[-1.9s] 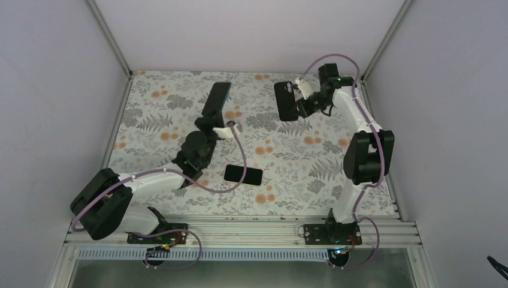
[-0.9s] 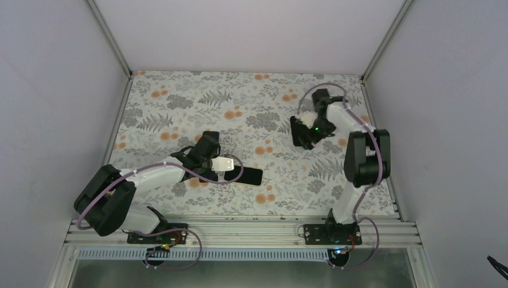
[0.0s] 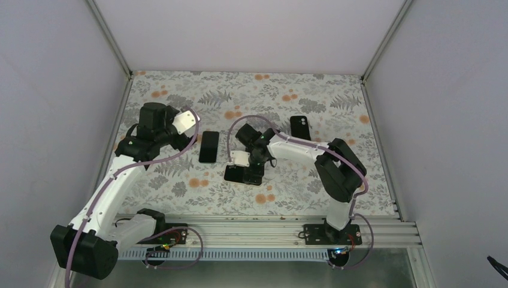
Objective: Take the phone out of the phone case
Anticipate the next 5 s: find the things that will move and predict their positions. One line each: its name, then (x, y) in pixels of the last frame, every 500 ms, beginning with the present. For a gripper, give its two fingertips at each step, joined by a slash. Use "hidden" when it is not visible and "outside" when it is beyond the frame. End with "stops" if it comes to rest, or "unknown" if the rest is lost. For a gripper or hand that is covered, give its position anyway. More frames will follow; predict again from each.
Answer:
dark phone with purple edge: (243, 174) (243, 174) (255, 171) (270, 169) (281, 185) (282, 187) (282, 187) (282, 187) (282, 187) (279, 179) (270, 148)
beige phone case: (243, 174) (243, 174) (255, 171) (270, 169) (281, 185) (282, 187) (282, 187) (282, 187) (282, 187) (279, 179) (270, 148)
robot's left gripper: (178, 112)/(196, 134) (173, 110)/(193, 131) (168, 113)/(189, 133) (170, 114)/(190, 133) (172, 114)/(192, 134) (172, 114)/(192, 134) (169, 113)/(190, 133) (168, 113)/(189, 133) (169, 114)/(190, 133) (177, 117)/(195, 137) (211, 97)/(219, 112)
robot's right gripper: (247, 184)/(249, 162) (225, 193)/(225, 193) (233, 174)/(233, 173) (260, 160)/(260, 159) (285, 173)/(285, 172) (286, 186)/(290, 161) (291, 200)/(289, 176) (289, 200)/(286, 177) (289, 199)/(285, 175) (287, 194)/(285, 176) (276, 163)/(280, 145)

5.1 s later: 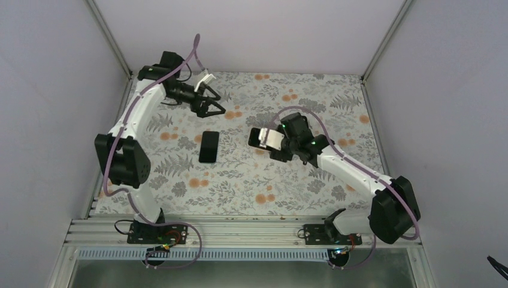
dark phone with purple edge: (268, 140) (257, 123) (251, 120) (245, 117) (247, 117) (244, 122) (241, 126) (244, 124) (246, 122) (246, 127) (246, 137)
beige phone case: (268, 140) (257, 123) (251, 120) (245, 117) (247, 116) (244, 121) (241, 125) (244, 123) (246, 121) (246, 126) (246, 136)
robot's left gripper: (220, 99)/(225, 111) (239, 112)/(241, 118) (236, 109)/(238, 114) (236, 113)/(236, 113) (237, 114)/(237, 115) (232, 119)/(232, 122) (232, 121)/(232, 123) (240, 119)/(240, 121) (239, 118)/(239, 121) (235, 126)/(235, 129) (236, 132)/(236, 134)
robot's right gripper: (270, 152)/(276, 133) (259, 135)/(265, 116) (254, 132)/(260, 113) (248, 126)/(255, 107) (254, 133)/(260, 110) (276, 122)/(279, 102) (275, 128)/(275, 111) (272, 126)/(272, 111) (271, 125)/(271, 112) (267, 106)/(268, 94) (272, 124)/(272, 111)

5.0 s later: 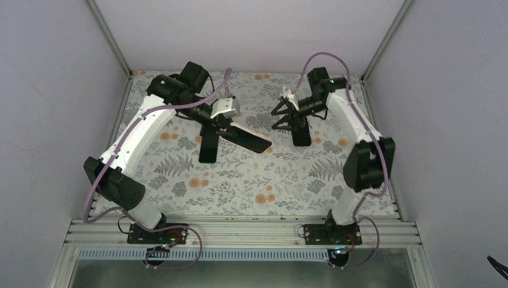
robot's right gripper: (272, 127)/(272, 114) (273, 139)/(271, 124) (273, 142)/(271, 127) (272, 142)/(270, 128) (269, 135)/(268, 122) (267, 133)/(267, 120) (258, 143)/(257, 128) (238, 137)/(235, 120) (257, 153)/(254, 132) (266, 145)/(266, 128) (268, 141)/(269, 126)

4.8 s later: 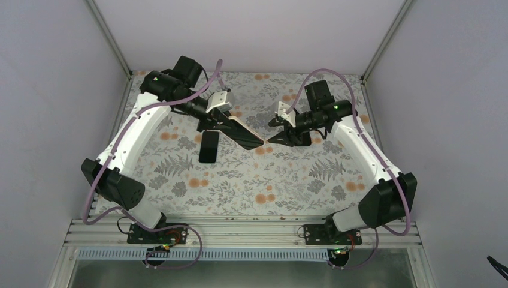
dark phone with purple edge: (241, 133) (241, 133) (241, 133) (241, 133) (242, 132) (240, 129) (235, 130) (231, 126) (233, 120) (255, 59) (255, 45)
beige phone case: (241, 132) (241, 132) (241, 132) (241, 132) (242, 132) (240, 128) (235, 129) (231, 125) (233, 120) (255, 59) (255, 45)
robot's left gripper: (236, 125)/(236, 128) (236, 125)/(236, 128) (237, 125)/(236, 128) (237, 125)/(237, 127) (237, 124)/(237, 127) (236, 123)/(236, 125) (233, 119)/(233, 122) (232, 117)/(232, 119) (230, 92)/(231, 116) (225, 47)/(240, 81) (255, 52)/(268, 80)
robot's right gripper: (269, 141)/(270, 125) (268, 142)/(268, 127) (266, 141)/(265, 126) (266, 141)/(265, 126) (266, 142)/(265, 127) (264, 137)/(264, 123) (252, 133)/(253, 118) (238, 129)/(236, 117) (239, 123)/(239, 121) (265, 66)/(265, 65) (261, 53)/(262, 52)

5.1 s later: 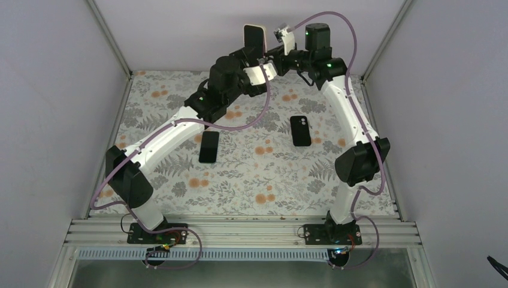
dark phone with purple edge: (255, 48) (255, 45) (256, 42) (256, 41) (256, 37) (260, 45) (263, 46) (261, 53) (226, 77) (192, 101) (166, 128)
beige phone case: (255, 48) (255, 45) (256, 42) (256, 41) (256, 37) (260, 45) (263, 46) (267, 54) (270, 83) (273, 112) (268, 139)
robot's left gripper: (253, 48)/(268, 75) (249, 43)/(266, 70) (247, 53)/(263, 79) (242, 47)/(261, 71) (243, 44)/(261, 64) (250, 55)/(263, 64) (258, 60)/(262, 64) (260, 63)/(261, 64) (258, 65)/(260, 66) (214, 84)/(215, 85) (165, 130)/(166, 131)
robot's right gripper: (261, 57)/(262, 56) (261, 54)/(262, 53) (262, 51)/(263, 50) (261, 53)/(262, 52) (260, 49)/(261, 48) (264, 58)/(265, 57) (265, 62)/(266, 62) (268, 66)/(268, 66) (276, 71)/(277, 70) (301, 104)/(302, 103) (278, 145)/(279, 145)

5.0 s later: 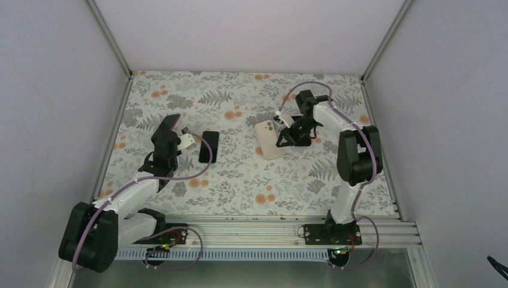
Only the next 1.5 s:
dark phone with purple edge: (166, 128) (171, 133) (176, 138) (179, 142)
robot's left gripper: (165, 130)/(166, 132) (176, 144)/(180, 152) (188, 147)/(195, 171) (143, 97)/(168, 116)
robot's right gripper: (278, 145)/(279, 145) (279, 149)/(283, 147) (281, 147)/(294, 134) (305, 138)/(328, 125)

